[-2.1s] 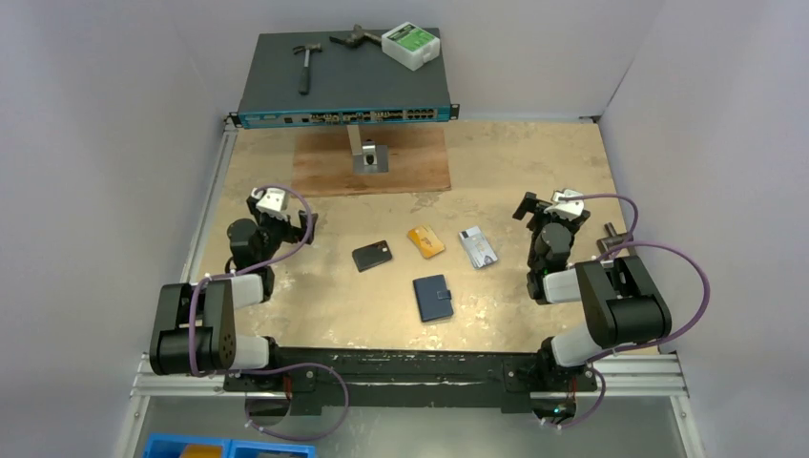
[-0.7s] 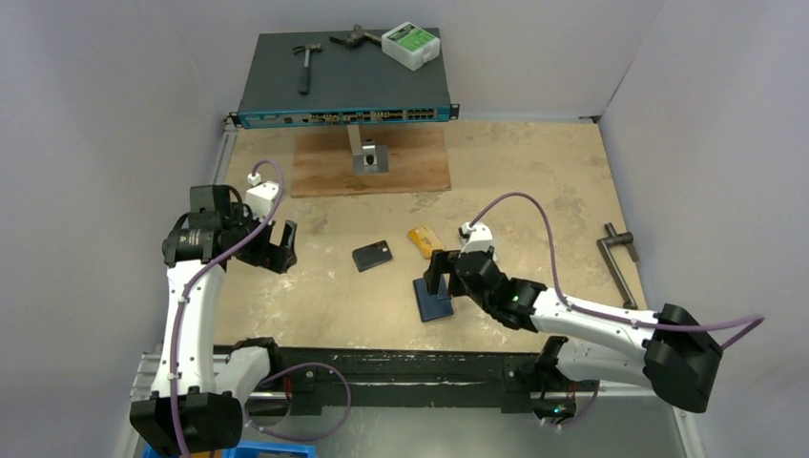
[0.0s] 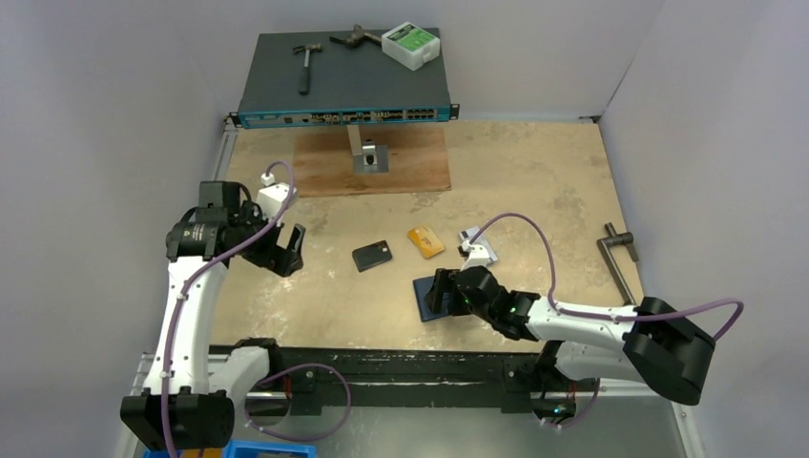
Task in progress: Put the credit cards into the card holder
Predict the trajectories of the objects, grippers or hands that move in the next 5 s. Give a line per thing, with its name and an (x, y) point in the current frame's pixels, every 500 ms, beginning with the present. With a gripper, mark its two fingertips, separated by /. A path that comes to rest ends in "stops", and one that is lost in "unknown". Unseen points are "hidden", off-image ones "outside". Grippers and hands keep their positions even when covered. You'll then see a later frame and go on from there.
dark blue card holder: (432, 299) (417, 299) (417, 288) (406, 265) (393, 252) (382, 245) (363, 244) (359, 245) (355, 245) (356, 241) (354, 226)
robot's left gripper: (269, 247)/(302, 264) (276, 246)/(307, 268) (299, 248)/(328, 263) (338, 250)/(362, 254) (352, 253)/(373, 242) (351, 242)/(371, 223) (354, 227)/(361, 218) (355, 226)/(359, 221) (351, 231)/(355, 228) (352, 226)/(353, 226) (351, 205)/(352, 204)
robot's right gripper: (425, 298)/(451, 297) (426, 301)/(427, 301) (429, 289)/(430, 288) (418, 267)/(420, 266) (409, 261)/(410, 260) (392, 254)/(392, 252) (364, 256)/(364, 255) (357, 259)/(357, 258) (354, 259)/(354, 259) (355, 254)/(357, 251) (349, 250)/(381, 214)

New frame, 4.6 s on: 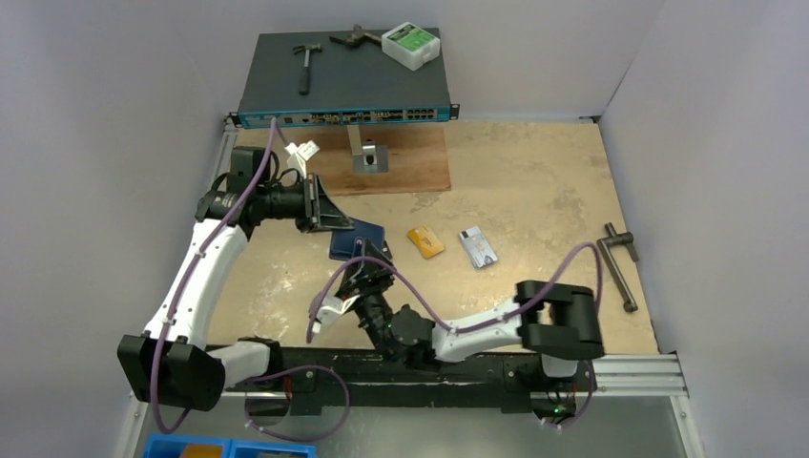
dark blue card holder: (356, 240) (354, 223) (357, 233) (360, 244) (355, 258) (350, 272) (354, 279) (357, 267) (360, 256) (364, 245) (363, 243)
robot's left gripper: (353, 225)/(354, 224) (350, 206)/(351, 205) (354, 223)/(354, 223) (356, 228)/(357, 229) (353, 230)/(357, 244) (352, 248)/(353, 267) (347, 266)/(347, 281) (350, 267)/(350, 269) (356, 251)/(357, 252) (357, 240)/(358, 240) (356, 237)/(357, 238)
robot's right gripper: (351, 252)/(364, 238) (358, 241)/(391, 205) (371, 258)/(388, 227) (367, 258)/(367, 236) (377, 240)/(377, 238) (359, 277)/(359, 275) (359, 283)/(359, 281) (364, 267)/(368, 239) (391, 263)/(399, 238) (380, 243)/(383, 224) (379, 230)/(379, 229)

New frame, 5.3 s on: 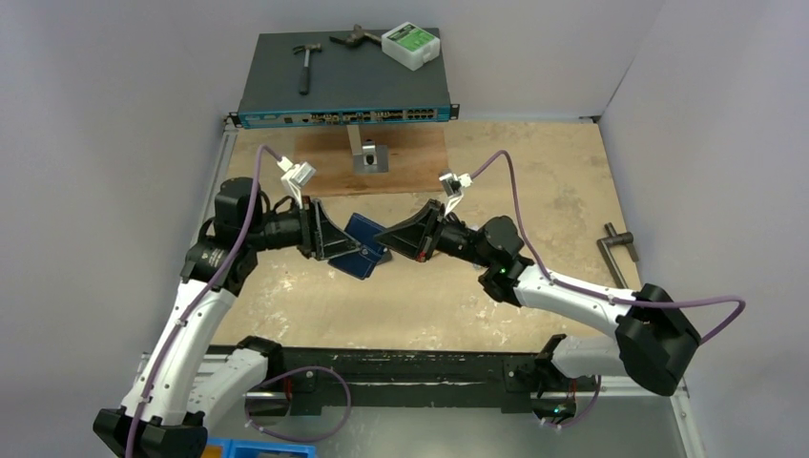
dark blue card holder: (360, 245) (359, 278) (359, 282) (361, 280) (359, 269) (353, 253) (353, 251) stops
robot's left gripper: (353, 240)/(361, 244) (354, 253)/(358, 266) (351, 262)/(353, 271) (356, 277)/(357, 279) (355, 263)/(357, 265) (350, 249)/(352, 249) stops
robot's right gripper: (374, 237)/(374, 236) (369, 264)/(369, 263) (366, 266)/(366, 265) (365, 269)/(365, 268) (372, 241)/(387, 222) (365, 246)/(387, 227) (355, 255)/(374, 238) (358, 252)/(367, 243) (353, 253)/(355, 250) (366, 237)/(367, 236) (368, 257)/(395, 233)

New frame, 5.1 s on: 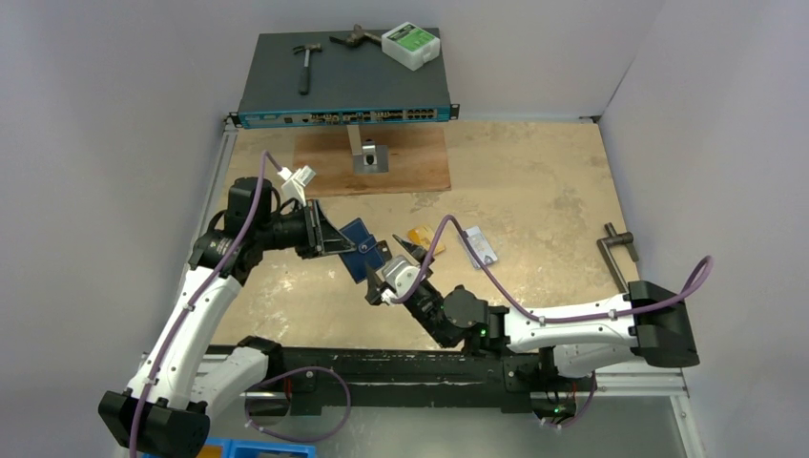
robot's right gripper: (365, 260)/(392, 235) (355, 261)/(376, 237) (355, 248)/(371, 234) (367, 241)/(368, 240) (379, 231)/(380, 230) (381, 240)/(407, 219) (371, 259)/(393, 232) (363, 243)/(377, 225) (365, 233)/(368, 231) (376, 214)/(377, 214) (374, 239)/(401, 221)

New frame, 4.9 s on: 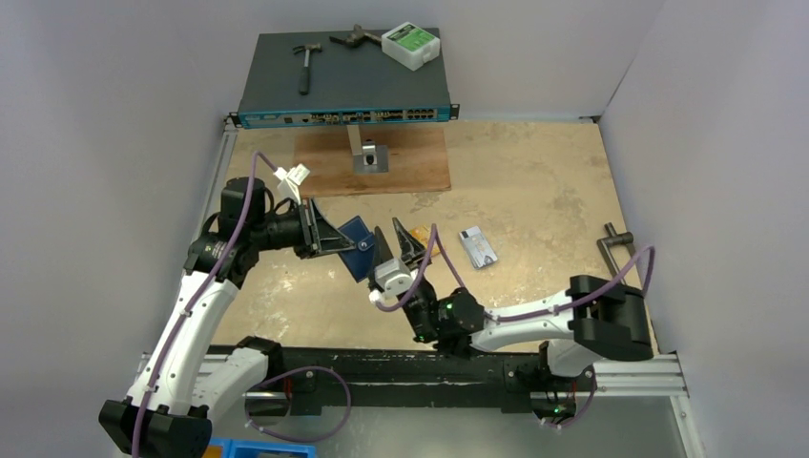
dark blue card holder: (359, 248) (359, 249) (357, 247) (356, 243) (356, 241) (356, 239) (356, 241) (357, 246) (359, 250) (378, 267) (396, 283)
robot's left gripper: (353, 245)/(355, 244) (352, 245)/(354, 244) (351, 244)/(353, 243) (349, 242)/(351, 241) (350, 238)/(352, 238) (350, 237)/(352, 236) (350, 234)/(352, 233) (351, 242)/(353, 241) (352, 252)/(353, 252) (378, 265)/(380, 265) (397, 279)/(399, 279)
robot's right gripper: (377, 226)/(391, 218) (364, 255)/(386, 231) (353, 262)/(367, 242) (357, 247)/(365, 236) (360, 240)/(363, 236) (359, 238)/(360, 237) (360, 233)/(361, 232) (371, 218)/(372, 217) (387, 206)/(389, 205) (396, 247)/(421, 234) (417, 274)/(442, 264)

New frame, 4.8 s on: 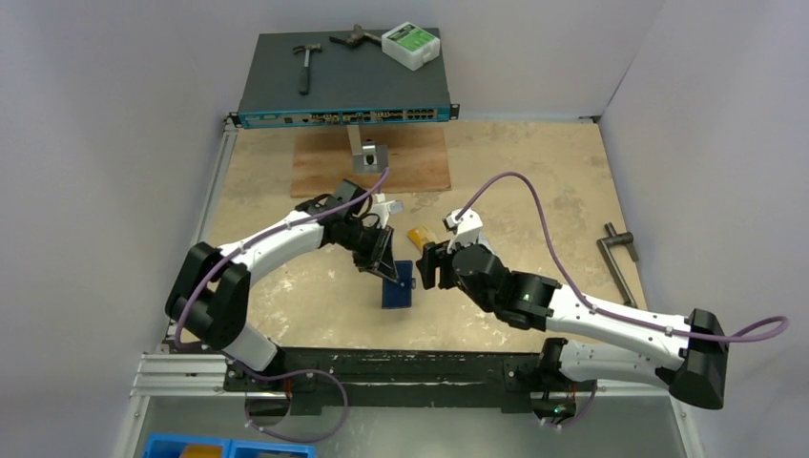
robot's left gripper: (396, 279)/(398, 279) (391, 277)/(396, 278) (383, 283)/(390, 286) (359, 264)/(381, 269) (345, 259)/(362, 279) (335, 244)/(354, 266) (338, 225)/(355, 253) (350, 228)/(362, 258) (358, 224)/(368, 254) (358, 218)/(369, 248) (347, 217)/(363, 247)
robot's right gripper: (418, 262)/(443, 253) (411, 297)/(436, 286) (398, 294)/(424, 281) (394, 289)/(417, 276) (400, 278)/(406, 275) (398, 255)/(423, 247) (379, 241)/(398, 237) (374, 245)/(392, 242) (374, 245)/(391, 243) (377, 248)/(389, 248) (391, 249)/(393, 249)

